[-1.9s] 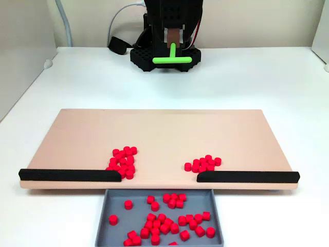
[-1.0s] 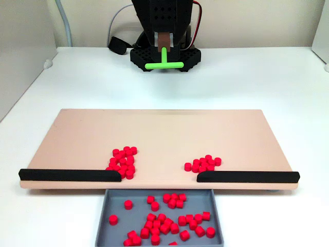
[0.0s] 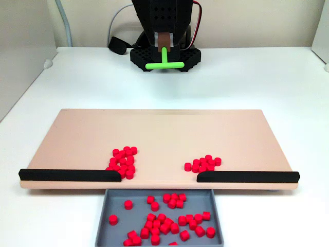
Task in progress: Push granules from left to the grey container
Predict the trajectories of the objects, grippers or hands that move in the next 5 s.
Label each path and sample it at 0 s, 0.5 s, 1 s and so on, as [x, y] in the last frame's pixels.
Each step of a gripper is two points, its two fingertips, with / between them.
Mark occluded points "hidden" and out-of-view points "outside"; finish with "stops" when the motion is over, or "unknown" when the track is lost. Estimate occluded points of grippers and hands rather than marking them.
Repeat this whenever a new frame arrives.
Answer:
green T-shaped pusher with brown handle: [164, 54] [164, 54] [164, 54] [165, 47] [189, 55] [213, 70] [237, 84] [248, 98] [251, 112] [254, 126] [247, 143]
black robot gripper: [156, 46]/[173, 46] [156, 46]/[173, 46] [156, 46]/[173, 46] [164, 39]/[181, 42] [198, 44]/[214, 50] [226, 60]/[241, 67] [254, 75]/[269, 83] [268, 90]/[282, 99] [273, 103]/[286, 114] [278, 117]/[290, 129] [272, 134]/[283, 147]

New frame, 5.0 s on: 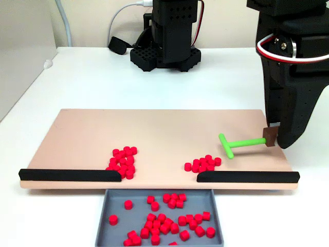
green T-shaped pusher with brown handle: [247, 143] [249, 143] [252, 143] [250, 149] [252, 156] [251, 156] [250, 157] [245, 158] [238, 159] [231, 160] [227, 160]
cluster of red granules: [204, 165] [204, 165] [204, 165] [204, 165] [204, 165] [204, 165] [203, 165] [203, 165] [201, 165] [198, 165] [194, 166]
black robot gripper: [272, 134]/[283, 147] [274, 135]/[284, 148] [277, 134]/[287, 148] [275, 140]/[284, 154] [277, 149]/[286, 164] [277, 150]/[285, 164] [276, 150]/[284, 164] [270, 151]/[278, 166] [264, 152]/[272, 168] [258, 153]/[266, 169] [254, 153]/[261, 169]

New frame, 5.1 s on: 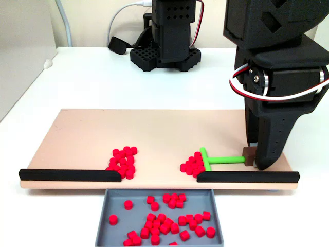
green T-shaped pusher with brown handle: [227, 160] [222, 160] [214, 163] [212, 164] [211, 165] [208, 165] [203, 164] [199, 165] [193, 167] [188, 169] [186, 171]
cluster of red granules: [194, 166] [190, 166] [182, 167] [180, 167] [179, 167] [177, 167] [173, 168] [169, 169] [163, 169] [159, 170] [156, 171]
black robot gripper: [253, 153]/[261, 169] [248, 154]/[256, 169] [240, 155]/[248, 170] [238, 156]/[247, 170] [236, 156]/[246, 170] [234, 156]/[243, 170] [228, 154]/[237, 170] [223, 154]/[232, 169] [217, 155]/[227, 170] [211, 155]/[222, 170] [208, 155]/[220, 170]

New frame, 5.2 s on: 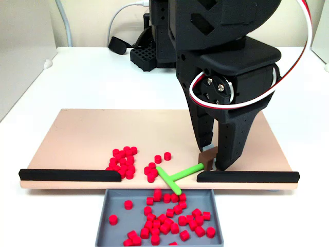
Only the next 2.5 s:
green T-shaped pusher with brown handle: [186, 172] [190, 162] [198, 108] [189, 61] [180, 43] [173, 43]
black robot gripper: [207, 155]/[220, 170] [209, 144]/[225, 158] [213, 92]/[232, 103] [190, 51]/[209, 55] [173, 36]/[192, 37] [165, 36]/[183, 37]

